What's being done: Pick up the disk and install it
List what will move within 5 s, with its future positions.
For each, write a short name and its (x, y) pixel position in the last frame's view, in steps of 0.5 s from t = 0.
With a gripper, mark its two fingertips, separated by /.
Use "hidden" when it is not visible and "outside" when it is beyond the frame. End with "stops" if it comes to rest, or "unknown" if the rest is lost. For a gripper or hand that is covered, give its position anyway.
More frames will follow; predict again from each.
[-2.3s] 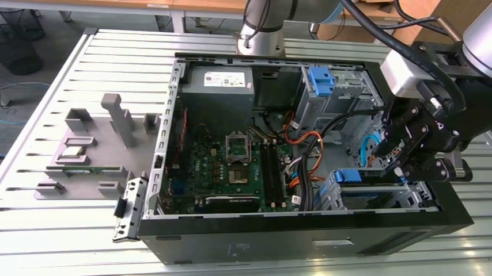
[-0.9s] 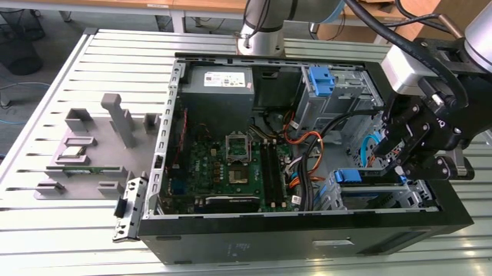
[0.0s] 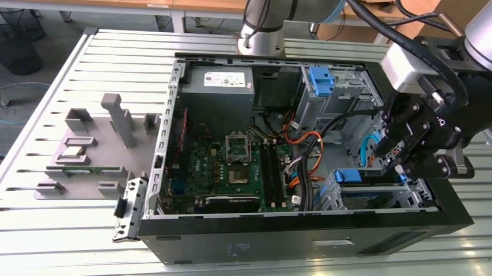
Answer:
gripper: (378, 151)/(386, 171) (377, 149)/(385, 169) (376, 147)/(384, 167) (375, 145)/(383, 165) (375, 144)/(382, 164) (374, 143)/(381, 163) stops

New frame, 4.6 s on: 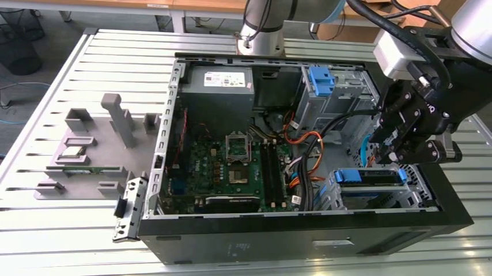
gripper: (374, 141)/(381, 160) (373, 140)/(380, 159) (373, 139)/(380, 158) (372, 138)/(379, 157) (372, 137)/(379, 156) (373, 136)/(379, 154) (373, 135)/(380, 153) (374, 134)/(381, 152) (375, 133)/(382, 151) stops

